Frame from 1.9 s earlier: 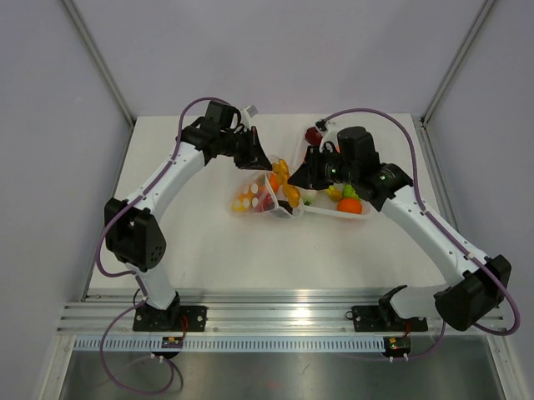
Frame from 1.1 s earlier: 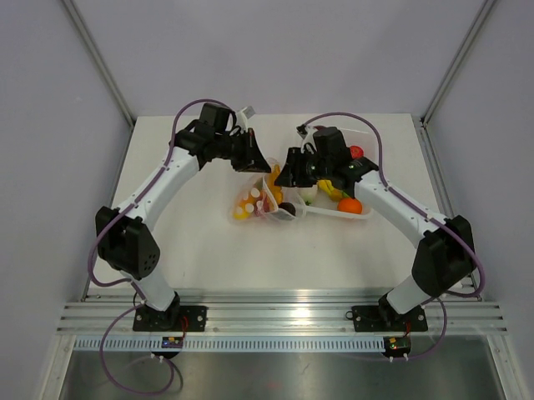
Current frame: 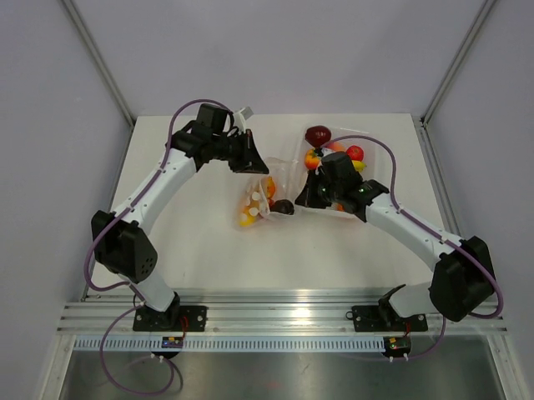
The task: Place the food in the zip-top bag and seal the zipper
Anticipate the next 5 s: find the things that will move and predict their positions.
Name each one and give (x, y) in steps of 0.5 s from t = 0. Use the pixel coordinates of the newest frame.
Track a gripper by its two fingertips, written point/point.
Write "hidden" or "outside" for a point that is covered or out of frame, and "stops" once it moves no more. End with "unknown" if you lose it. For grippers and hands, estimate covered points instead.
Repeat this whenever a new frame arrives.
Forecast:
clear zip-top bag with white dots: (267, 193) (266, 184) (255, 178) (258, 188) (244, 183) (252, 194) (256, 195) (266, 196) (266, 199) stops
knobbly golden-orange food piece: (262, 194) (264, 186) (249, 178) (255, 184) (229, 187) (239, 199) (243, 200) (254, 202) stops
yellow banana bunch: (335, 182) (335, 182) (335, 182) (335, 182) (335, 182) (335, 182) (335, 182) (335, 182) (335, 182) (334, 180) (335, 172)
robot's left gripper: (268, 171)/(268, 171) (251, 169)/(251, 169) (245, 162)/(245, 162) (244, 180)/(244, 180) (244, 174)/(244, 174) (250, 178)/(250, 178) (256, 170)/(256, 170) (263, 170)/(263, 170) (264, 175)/(264, 175) stops
robot's right gripper: (297, 202)/(297, 202) (276, 180)/(276, 180) (276, 175)/(276, 175) (277, 195)/(277, 195) (279, 189)/(279, 189) (278, 186)/(299, 185) (316, 163)/(339, 166) (319, 181)/(339, 183) (315, 177)/(337, 180) (320, 179)/(329, 180) (324, 168)/(333, 170)

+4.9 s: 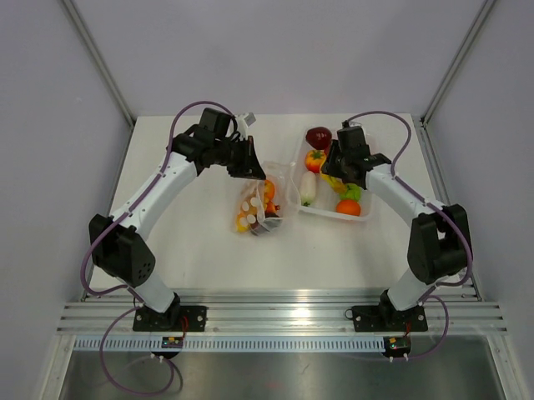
yellow banana bunch: (335, 173) (329, 160) (302, 181) (297, 199) (293, 199) (288, 195) (285, 198) (283, 191) (281, 186) (278, 200) (278, 198)
robot's right gripper: (324, 169)/(333, 171) (320, 162)/(329, 163) (303, 193)/(306, 191) (308, 216)/(307, 211) (300, 209)/(300, 207) (295, 197)/(294, 197) (291, 197)/(291, 199) (284, 185)/(285, 189) (280, 174)/(283, 180) (282, 177)/(289, 186) (299, 180)/(314, 185)

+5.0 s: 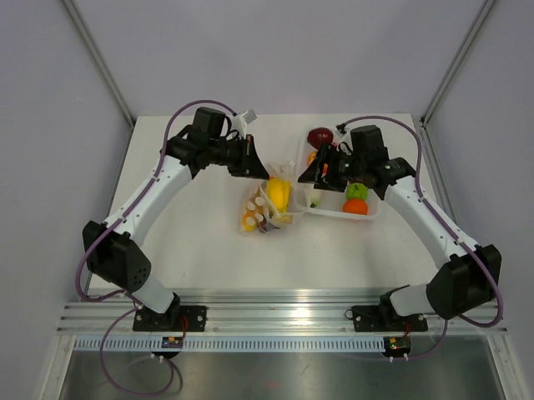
clear zip-top bag with white dots: (270, 200) (268, 202) (265, 195) (264, 190) (265, 189) (268, 194) (268, 197) (269, 198) (267, 199) (261, 206) (258, 210)
yellow banana bunch: (278, 198) (276, 201) (263, 197) (255, 192) (255, 189) (259, 195) (261, 197) (262, 198) (261, 200) (256, 204) (252, 209)
robot's left gripper: (269, 176)/(269, 176) (268, 176)/(268, 176) (255, 155)/(261, 156) (251, 167)/(265, 170) (267, 168)/(281, 168) (273, 165)/(288, 162) (277, 171)/(290, 167) (288, 176)/(292, 175) (284, 176)/(284, 176) (272, 188)/(272, 188) (267, 197)/(267, 198)
robot's right gripper: (299, 180)/(314, 186) (299, 200)/(305, 201) (283, 186)/(283, 186) (271, 185)/(271, 185) (274, 178)/(274, 178) (277, 188)/(277, 188) (279, 193)/(279, 193) (280, 194)/(280, 194) (283, 182)/(294, 183) (286, 186)/(302, 172) (284, 196)/(295, 177)

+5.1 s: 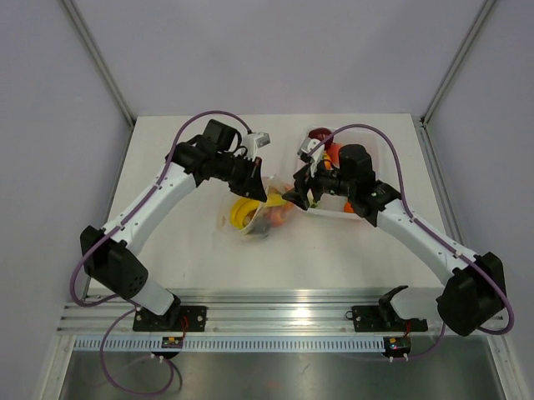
robot's left gripper: (266, 199)/(266, 199) (266, 203)/(266, 203) (266, 203)/(266, 203) (262, 202)/(264, 203) (258, 174)/(271, 184) (269, 171)/(279, 181) (274, 177)/(279, 183) (276, 180)/(281, 185) (279, 186)/(280, 187) stops
robot's right gripper: (283, 196)/(293, 177) (273, 198)/(279, 179) (270, 195)/(272, 185) (270, 190)/(270, 190) (275, 188)/(275, 188) (275, 190)/(275, 190) (275, 190)/(275, 190) (275, 191)/(275, 191) (276, 194)/(276, 194) (277, 193)/(277, 193) (278, 183)/(278, 183)

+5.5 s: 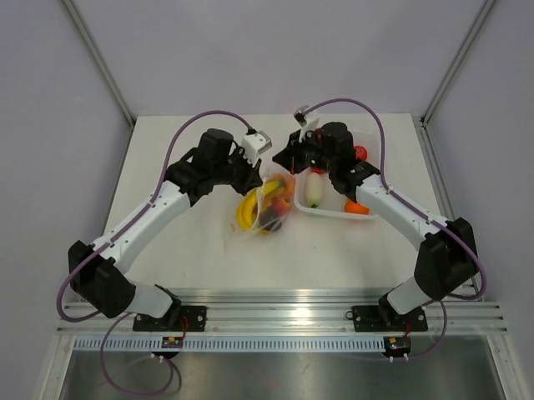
clear zip-top bag with white dots: (262, 206) (261, 209) (260, 212) (259, 216) (259, 216) (259, 215) (257, 212) (254, 204) (255, 198) (252, 191) (250, 183)
knobbly golden-orange food piece: (265, 204) (261, 207) (260, 210) (260, 212) (260, 212) (260, 212) (258, 209) (255, 202) hidden hidden hidden
yellow banana bunch: (254, 206) (249, 214) (249, 214) (249, 214) (249, 214) (249, 213) (247, 209) (246, 201) (250, 198) (245, 195) (243, 188)
robot's left gripper: (262, 182)/(262, 183) (254, 198)/(254, 198) (256, 193)/(257, 193) (256, 192)/(257, 192) (256, 192)/(257, 192) (256, 191)/(256, 191) (253, 187)/(254, 187) (247, 187)/(248, 187) (242, 196)/(242, 196) (232, 212)/(232, 212) (228, 219)/(229, 219)
robot's right gripper: (274, 157)/(274, 157) (276, 136)/(276, 136) (272, 176)/(275, 162) (265, 191)/(265, 174) (259, 191)/(259, 184) (258, 189)/(258, 189) (255, 181)/(255, 181) (250, 169)/(250, 169) (251, 157)/(251, 157) (251, 146)/(251, 146) (251, 139)/(251, 139)

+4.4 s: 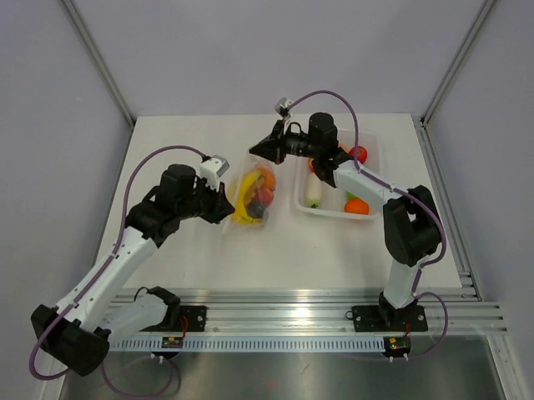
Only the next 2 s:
clear zip-top bag with white dots: (252, 193) (250, 183) (246, 184) (233, 214) (232, 223)
yellow banana bunch: (245, 198) (243, 188) (239, 189) (227, 214) (227, 222)
robot's left gripper: (233, 209)/(234, 209) (229, 219)/(229, 219) (224, 210)/(225, 210) (206, 182)/(226, 190) (193, 176)/(224, 184)
robot's right gripper: (251, 149)/(251, 149) (252, 139)/(252, 139) (244, 133)/(244, 133) (240, 127)/(249, 117) (285, 104)/(311, 102)

